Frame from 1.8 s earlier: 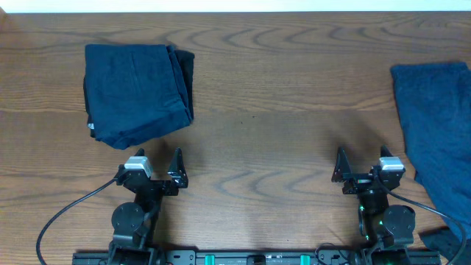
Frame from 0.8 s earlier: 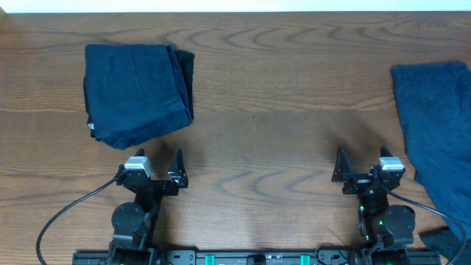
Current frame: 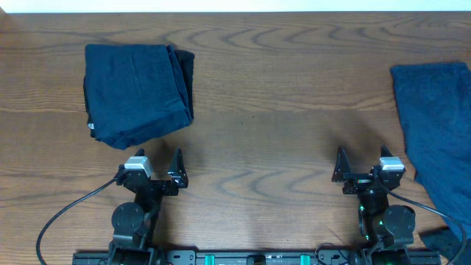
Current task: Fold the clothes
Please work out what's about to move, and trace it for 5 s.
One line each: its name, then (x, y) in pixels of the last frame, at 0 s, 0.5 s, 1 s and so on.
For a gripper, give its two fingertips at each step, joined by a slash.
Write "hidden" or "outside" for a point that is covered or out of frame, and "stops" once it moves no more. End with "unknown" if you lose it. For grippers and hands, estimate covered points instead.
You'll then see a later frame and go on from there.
navy blue shorts: (442, 138) (442, 138) (442, 138) (442, 138) (442, 138) (442, 138) (442, 138) (427, 139) (389, 140) (350, 141) (331, 143)
robot's right gripper: (341, 147)/(381, 146) (340, 149)/(380, 147) (356, 118)/(403, 116) (381, 64)/(429, 65) (409, 65)/(442, 67) (384, 88)/(411, 89) (406, 87)/(406, 87) (408, 69)/(408, 69) (315, 68)/(315, 68) (251, 137)/(252, 136) (240, 156)/(254, 150)

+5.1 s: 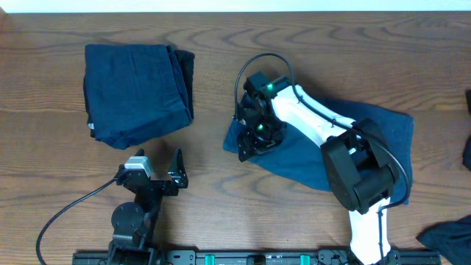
navy blue shorts: (330, 144) (327, 142) (327, 142) (323, 140) (315, 131) stops
robot's right gripper: (241, 160)/(257, 153) (253, 149)/(270, 145) (320, 129)/(320, 129) (323, 135)/(323, 135) (311, 120)/(311, 120) (332, 103)/(336, 104) (411, 85)/(422, 92) (390, 85)/(404, 92) (389, 85)/(401, 91) (382, 84)/(393, 89) (383, 85)/(394, 91)

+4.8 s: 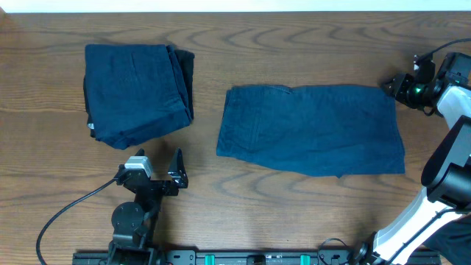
robot's left gripper: (145, 150)/(180, 150) (145, 150)/(180, 150) (145, 150)/(180, 150) (145, 150)/(180, 150) (145, 150)/(180, 150) (145, 150)/(180, 150) (145, 150)/(180, 150) (146, 150)/(181, 150) (147, 127)/(186, 129) (199, 76)/(233, 82) (225, 82)/(249, 87)
robot's right gripper: (383, 85)/(394, 90) (383, 87)/(393, 93) (385, 91)/(388, 92) (384, 96)/(391, 101) (386, 96)/(392, 100) (387, 95)/(389, 96) stops

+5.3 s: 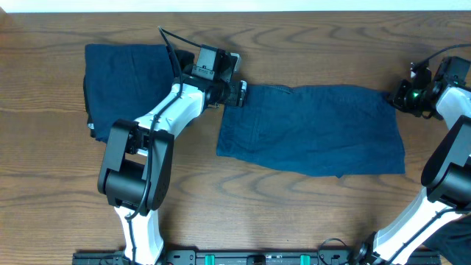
navy blue shorts: (313, 129) (313, 129) (313, 129) (313, 129) (313, 129) (309, 127) (299, 126) (296, 130) (296, 130) (307, 116) (314, 102)
robot's left gripper: (227, 88)/(248, 93) (233, 91)/(250, 95) (233, 92)/(249, 96) (232, 96)/(243, 98) (237, 94)/(239, 95) (236, 89)/(237, 90) (224, 103)/(225, 104) (215, 136)/(216, 136) (219, 152)/(219, 152) (233, 129)/(234, 129) (236, 112)/(237, 112)
robot's right gripper: (386, 96)/(386, 96) (385, 96)/(385, 96) (385, 96)/(385, 96) (385, 96)/(385, 96) (385, 96)/(385, 96) (379, 95)/(379, 95) (387, 99)/(387, 99) (365, 146)/(365, 146) (364, 148)/(364, 148) (367, 131)/(367, 131) (374, 107)/(374, 107)

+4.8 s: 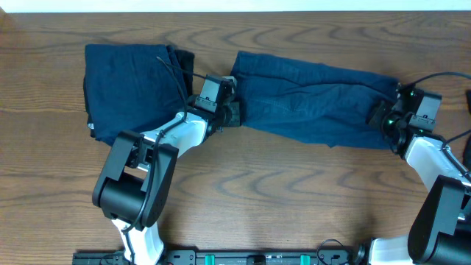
navy blue shorts: (315, 102) (313, 102) (299, 112) (290, 131) (281, 139) (276, 145) (272, 148) (271, 149) (271, 149) (279, 139) (292, 123)
robot's left gripper: (237, 111)/(238, 111) (231, 105)/(232, 105) (212, 143)/(213, 143) (202, 171)/(203, 171) (192, 189)/(193, 189) (182, 192)/(183, 192) (168, 195)/(197, 195) (201, 145)/(202, 145) (209, 146)/(209, 146) (217, 138)/(217, 138) (235, 121)/(236, 121)
robot's right gripper: (375, 109)/(375, 109) (370, 111)/(370, 111) (360, 163)/(360, 163) (344, 200)/(344, 200) (349, 200)/(349, 200) (352, 202)/(352, 202) (347, 197)/(356, 206) (375, 145)/(376, 146) (336, 131)/(336, 131) (333, 128)/(333, 128) (346, 108)/(348, 108)

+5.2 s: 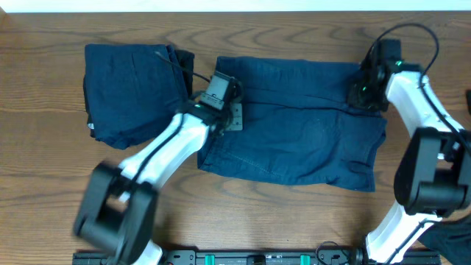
robot's left gripper: (233, 116)/(234, 116) (214, 113)/(225, 114) (215, 117)/(230, 117) (219, 127)/(232, 126) (219, 127)/(232, 127) (219, 127)/(232, 127) (219, 127)/(232, 127) (218, 127)/(232, 127) (218, 127)/(232, 127) (218, 127)/(232, 127) (217, 123)/(234, 123)
robot's right gripper: (351, 102)/(359, 104) (357, 122)/(367, 125) (350, 142)/(359, 144) (351, 140)/(359, 143) (384, 137)/(386, 139) (385, 140)/(385, 140) (382, 138)/(382, 138) (390, 135)/(390, 135) (391, 129)/(391, 129) (384, 127)/(384, 127) (377, 126)/(377, 126)

